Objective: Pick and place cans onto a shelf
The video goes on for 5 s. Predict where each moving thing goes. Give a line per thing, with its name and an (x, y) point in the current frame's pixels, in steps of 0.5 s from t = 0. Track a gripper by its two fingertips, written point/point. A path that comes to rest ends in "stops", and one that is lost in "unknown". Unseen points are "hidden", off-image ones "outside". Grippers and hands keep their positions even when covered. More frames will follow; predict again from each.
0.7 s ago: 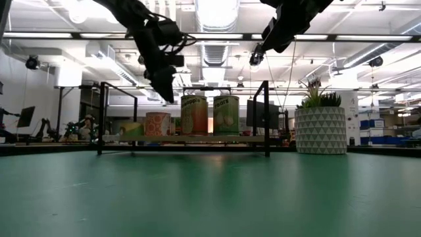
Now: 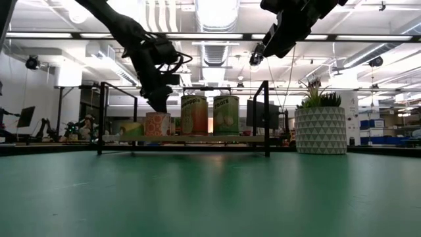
robot's left gripper: (167, 119)/(167, 119) (166, 119)/(166, 119) (165, 119)/(165, 119) (169, 104)/(169, 104) (159, 20)/(159, 20) (109, 20)/(109, 20) (82, 25)/(82, 25) (86, 40)/(86, 40) stops
robot's right gripper: (259, 49)/(259, 50) (258, 49)/(258, 49) (258, 49)/(258, 50) (256, 50)/(256, 50) (286, 58)/(286, 59) (334, 28)/(333, 28) (340, 33)/(339, 33) (338, 51)/(337, 51) stops

